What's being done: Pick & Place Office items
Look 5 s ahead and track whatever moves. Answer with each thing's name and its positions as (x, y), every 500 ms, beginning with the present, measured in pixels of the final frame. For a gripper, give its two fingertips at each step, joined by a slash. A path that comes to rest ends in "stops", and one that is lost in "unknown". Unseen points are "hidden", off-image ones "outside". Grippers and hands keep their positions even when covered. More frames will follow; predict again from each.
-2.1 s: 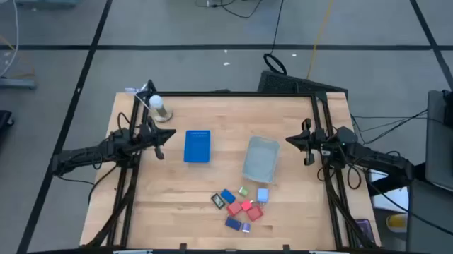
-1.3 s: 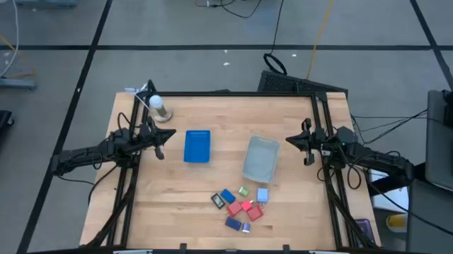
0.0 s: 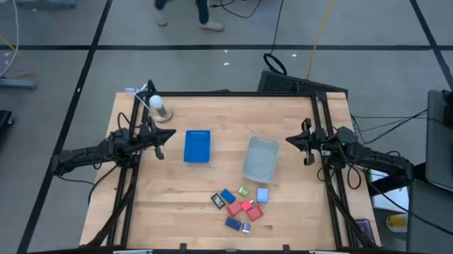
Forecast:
robot's left gripper: (176, 130)/(176, 131) (176, 130)/(176, 131) (176, 130)/(176, 131) (176, 130)/(176, 131) (172, 126)/(172, 126) (174, 132)/(174, 133) (179, 135)/(179, 135) (180, 143)/(180, 144) (181, 146)/(181, 146) stops
robot's right gripper: (286, 140)/(286, 140) (286, 140)/(286, 140) (286, 140)/(286, 140) (286, 140)/(286, 140) (286, 139)/(286, 139) (286, 139)/(286, 139) (285, 139)/(285, 139) (281, 144)/(281, 144) (275, 158)/(275, 157) (267, 181)/(264, 170) (261, 202)/(258, 190)

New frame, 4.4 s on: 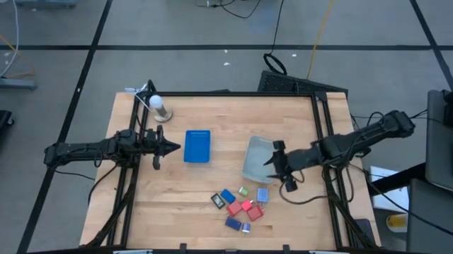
red charger plug: (255, 213) (255, 213) (255, 213) (255, 213) hidden hidden hidden (254, 208) (262, 172) (281, 146) (286, 147)
robot's right gripper: (267, 174)/(265, 164) (263, 197)/(260, 186) (258, 216)/(253, 201) (259, 215)/(254, 201) (258, 218)/(253, 205) (257, 220)/(253, 206) (257, 218)/(254, 208) (257, 217)/(253, 206) (264, 174)/(261, 162) (284, 152)/(283, 141) (287, 153)/(287, 143)

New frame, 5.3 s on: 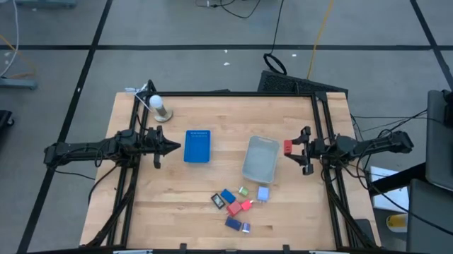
red charger plug: (287, 147) (288, 135) (270, 141) hidden hidden hidden (259, 162) stops
robot's left gripper: (181, 145)/(181, 146) (181, 145)/(181, 146) (181, 145)/(181, 146) (181, 145)/(181, 146) (181, 145)/(181, 146) (181, 145)/(181, 146) (181, 145)/(181, 146) (181, 146)/(181, 146) (181, 146)/(181, 146) (182, 145)/(182, 145) (197, 153)/(197, 153)
robot's right gripper: (287, 153)/(286, 142) (287, 140)/(289, 130) (268, 138)/(271, 128) (264, 157)/(262, 147) (264, 164)/(262, 155) (263, 166)/(260, 157) (264, 163)/(261, 149) (268, 141)/(269, 131) (280, 143)/(280, 142) stops

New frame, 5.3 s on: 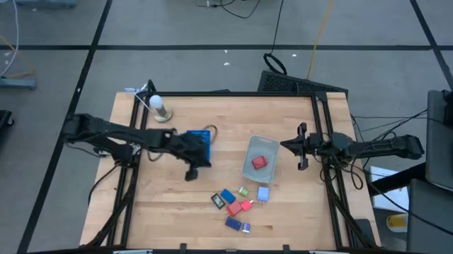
blue charger plug: (228, 196) (228, 196) (228, 196) (228, 195) (229, 194) (230, 192) (232, 191) (233, 192) (233, 192) (231, 190) (228, 177)
robot's left gripper: (211, 166)/(211, 166) (226, 193)/(222, 203) (228, 185)/(225, 198) (230, 187)/(226, 199) (229, 187)/(224, 200) (229, 182)/(226, 192) (230, 183)/(227, 190) (237, 184)/(227, 195) (237, 184)/(230, 192) (232, 185)/(229, 190) (220, 171)/(219, 174)
robot's right gripper: (282, 143)/(282, 143) (282, 152)/(282, 152) stops

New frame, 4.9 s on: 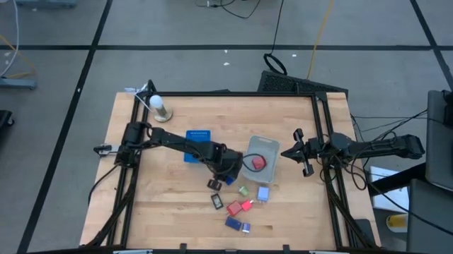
blue charger plug: (229, 179) (225, 171) (222, 169) (222, 169) (222, 170) (214, 156) (206, 142) (197, 128) (189, 136) (186, 141) (186, 143)
robot's left gripper: (222, 173)/(221, 177) (220, 167)/(220, 171) (222, 166)/(221, 170) (226, 158)/(221, 173) (224, 162)/(220, 175) (222, 166)/(220, 172) (224, 146)/(223, 154) (200, 123)/(202, 131) (187, 133)/(188, 140) (186, 136)/(187, 143) (186, 142)/(187, 149)

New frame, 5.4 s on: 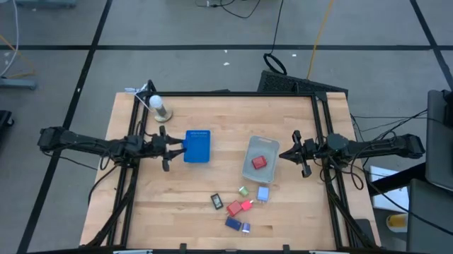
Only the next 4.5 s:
blue charger plug: (186, 145) (191, 146) (195, 148) stops
robot's left gripper: (186, 141)/(187, 148) (182, 119)/(186, 126) (199, 137)/(202, 143) (201, 141)/(204, 147) (201, 143)/(205, 151) (204, 137)/(206, 146) (187, 132)/(187, 133) (181, 132)/(182, 133) (180, 138)/(180, 138) (183, 142)/(183, 143)

